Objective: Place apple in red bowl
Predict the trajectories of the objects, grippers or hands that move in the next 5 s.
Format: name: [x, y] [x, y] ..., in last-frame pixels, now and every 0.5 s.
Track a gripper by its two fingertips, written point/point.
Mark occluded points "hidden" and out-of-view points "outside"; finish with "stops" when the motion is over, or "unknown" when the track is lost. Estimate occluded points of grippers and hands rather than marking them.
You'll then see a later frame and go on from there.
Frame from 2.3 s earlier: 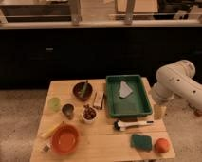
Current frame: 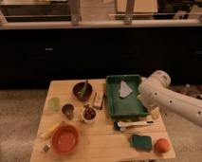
robot's right gripper: [153, 116]/[138, 97] [155, 117]/[139, 100] [159, 119]/[142, 102] [161, 121]/[145, 103] [164, 124]/[148, 105] [168, 130]/[151, 110] [170, 136]/[154, 115] [170, 141]/[155, 118] [169, 144]/[154, 121] [168, 148]/[154, 124] [167, 149]/[152, 126]

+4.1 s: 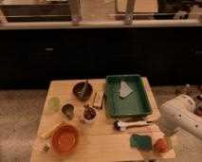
red apple: [162, 146] [162, 146] [162, 146] [162, 146] [162, 146] [162, 146] [163, 146] [161, 142] [158, 138] [156, 134] [154, 130]
robot's right gripper: [169, 145]/[154, 122] [168, 148]/[154, 124] [166, 150]/[152, 126] [166, 150]/[151, 127] [165, 150]/[151, 127] [165, 150]/[151, 128] [167, 149]/[154, 127] [163, 144]/[153, 129] [160, 138]/[155, 131] [158, 132]/[157, 130] [155, 126]/[153, 125]

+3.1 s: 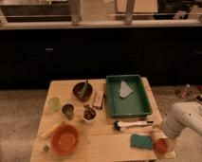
red apple: [163, 146] [160, 142] [158, 137] [156, 133] [153, 129] [151, 125] [149, 121] [146, 117] [144, 113] [142, 109] [140, 105]
robot's right gripper: [167, 148]/[154, 128] [163, 144]/[153, 130] [159, 135]/[156, 131] [158, 131]/[156, 128] [155, 127]/[153, 124] [155, 123]/[148, 115] [148, 114]/[146, 113] [144, 112]/[143, 110] [142, 108]/[140, 107] [140, 105]/[139, 104] [139, 103]/[138, 102]

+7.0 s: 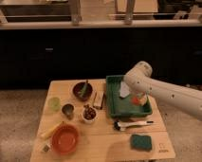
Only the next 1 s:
red apple: [137, 99] [129, 104] [121, 104]
robot's right gripper: [137, 98]/[136, 97] [129, 103]/[127, 101] [121, 103]/[119, 102]

